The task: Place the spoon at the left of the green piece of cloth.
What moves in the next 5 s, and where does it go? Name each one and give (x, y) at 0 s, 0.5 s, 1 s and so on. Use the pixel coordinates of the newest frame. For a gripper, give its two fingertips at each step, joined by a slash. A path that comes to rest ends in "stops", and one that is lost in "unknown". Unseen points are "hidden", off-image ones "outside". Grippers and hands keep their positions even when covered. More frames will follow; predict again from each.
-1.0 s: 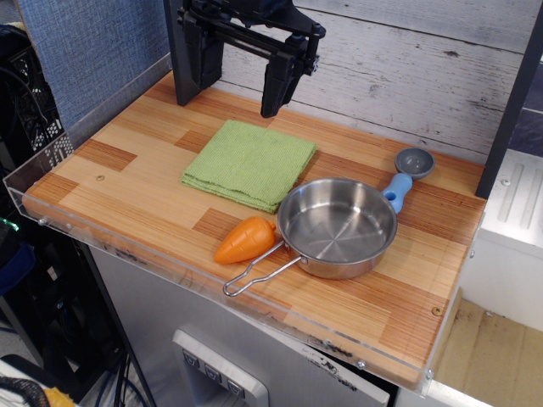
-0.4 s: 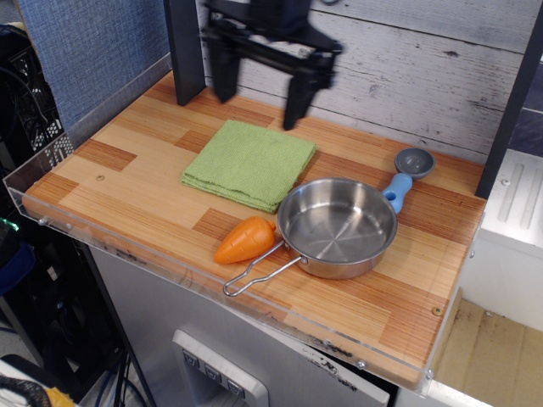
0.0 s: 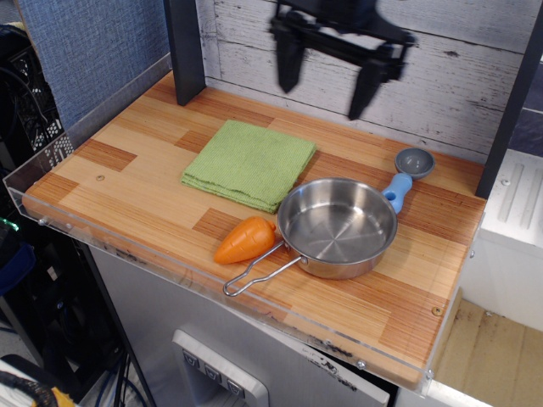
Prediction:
blue-handled gray spoon: (406, 178) (406, 178) (406, 178) (406, 178) (409, 180) (410, 181) (410, 183) (365, 152) (290, 99) (147, 105) (70, 103)
steel pan with wire handle: (332, 231) (332, 231) (332, 231) (332, 231) (332, 231) (332, 231) (332, 231) (324, 235) (311, 242) stops
orange toy carrot: (247, 240) (247, 240) (247, 240) (247, 240) (247, 240) (247, 240) (247, 240) (234, 242) (214, 245) (218, 254) (218, 254)
black robot gripper: (286, 92)/(353, 120) (314, 117)/(378, 141) (342, 141)/(404, 163) (369, 166)/(429, 185) (381, 196)/(438, 220) (385, 199)/(428, 217) (389, 202)/(418, 214) (348, 172)/(372, 181) (277, 119)/(303, 127) (133, 126)/(160, 135) (54, 123)/(78, 133)

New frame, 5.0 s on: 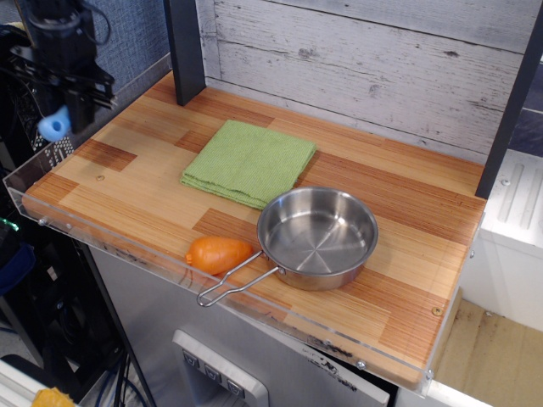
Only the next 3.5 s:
blue-handled gray spoon: (70, 103) (113, 123) (151, 129) (151, 143) (151, 158) (151, 164) stops
black robot gripper: (54, 123)/(78, 133) (98, 143)/(122, 153) (139, 148)/(163, 158) (137, 158)/(167, 169) (134, 168)/(172, 180) (129, 151)/(173, 166) (121, 117)/(173, 134) (115, 89)/(172, 109)

